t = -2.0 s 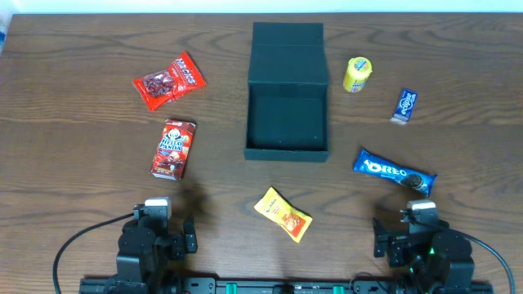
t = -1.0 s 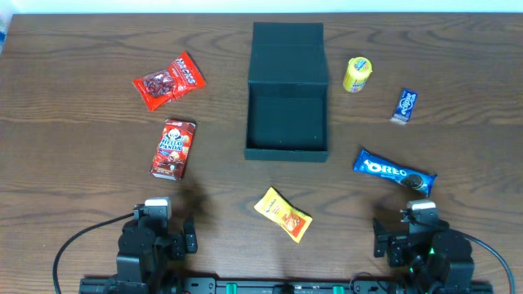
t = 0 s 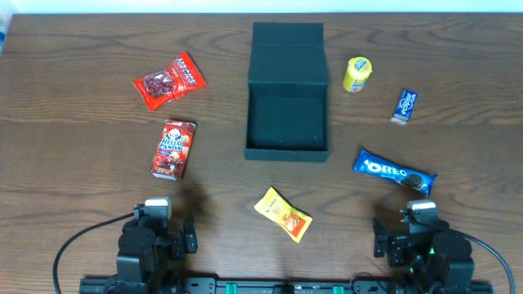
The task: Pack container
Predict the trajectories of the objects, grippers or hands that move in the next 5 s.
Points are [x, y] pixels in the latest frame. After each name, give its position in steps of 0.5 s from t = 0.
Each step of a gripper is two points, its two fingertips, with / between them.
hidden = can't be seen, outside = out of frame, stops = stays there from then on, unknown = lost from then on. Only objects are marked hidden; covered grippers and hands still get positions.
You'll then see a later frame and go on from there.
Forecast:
left gripper: [129, 222]/[190, 219] [131, 215]/[192, 212] [131, 189]/[201, 188] [128, 170]/[194, 169] [131, 148]/[190, 149] [139, 140]/[193, 145] [145, 142]/[193, 150] [152, 145]/[191, 151] [156, 145]/[192, 152] [159, 146]/[193, 152] [163, 146]/[195, 153]

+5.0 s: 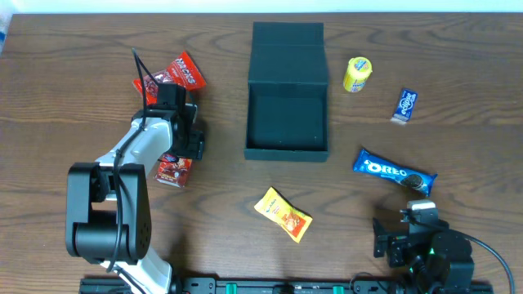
red Hello Panda snack pack: [178, 156] [182, 156] [186, 156] [190, 156] [192, 152] [217, 129] [261, 110] [269, 113] [267, 118] stops
left gripper: [163, 146]/[195, 153] [167, 146]/[198, 152] [171, 146]/[202, 151] [175, 146]/[205, 149] [177, 143]/[208, 145] [202, 119]/[233, 124] [246, 101]/[277, 105] [255, 103]/[284, 106] [254, 108]/[281, 111] [253, 110]/[281, 113] [251, 108]/[286, 113]

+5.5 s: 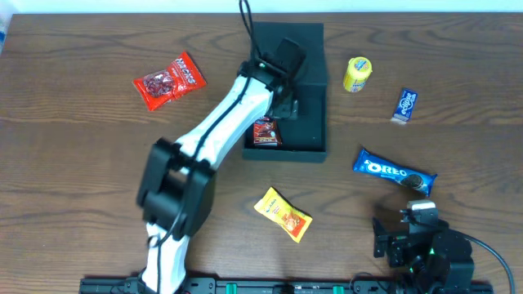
left gripper: [249, 105]/[290, 112] [209, 96]/[255, 112] [165, 74]/[204, 95] [142, 60]/[174, 86] [153, 59]/[173, 87] [159, 59]/[172, 86] [163, 65]/[175, 89] [166, 67]/[176, 89] [169, 71]/[176, 88] [173, 75]/[177, 88] [174, 77]/[178, 87]

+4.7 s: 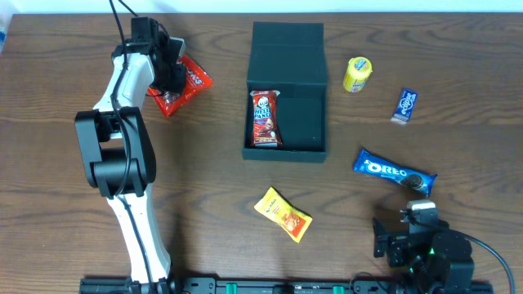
red Hacks candy bag: [178, 85] [178, 84] [178, 83] [181, 83] [193, 68] [276, 85] [300, 99] [304, 108] [302, 115] stops
left gripper: [174, 77]/[178, 88] [174, 78]/[177, 87] [175, 76]/[178, 85] [177, 76]/[180, 85] [186, 58]/[190, 67] [268, 75]/[268, 85] [298, 89]/[295, 97] [308, 98]/[303, 105] [306, 105]/[301, 112] [307, 107]/[305, 116] [300, 100]/[314, 117]

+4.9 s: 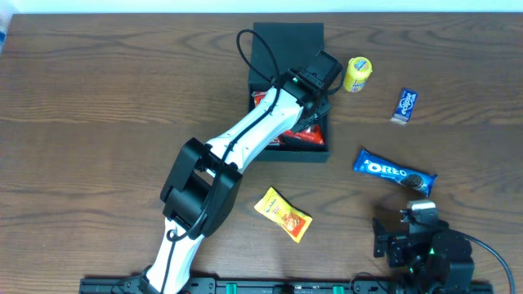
left gripper: [302, 102]/[313, 119] [296, 91]/[318, 109] [226, 122]/[266, 133] [157, 153]/[215, 158] [130, 165]/[195, 168] stops
right gripper: [376, 220]/[441, 222] [376, 220]/[441, 222] [376, 220]/[441, 222] [376, 220]/[441, 222] [376, 220]/[441, 222] [376, 220]/[441, 222] [376, 220]/[441, 222] [382, 211]/[450, 212] [387, 196]/[459, 196] [389, 182]/[455, 168] [412, 207]/[440, 150]

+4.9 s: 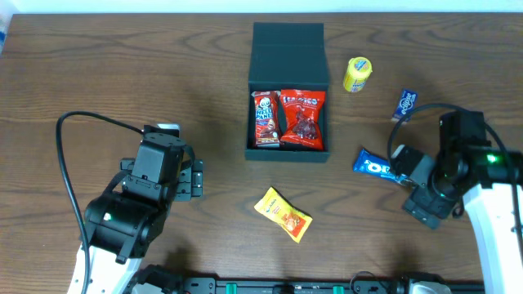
right gripper: [411, 209]/[443, 152] [412, 198]/[428, 144] [402, 185]/[418, 137] [395, 180]/[411, 143] [393, 185]/[407, 151] [394, 188]/[404, 160] [395, 185]/[403, 163] [395, 185]/[402, 165] stops

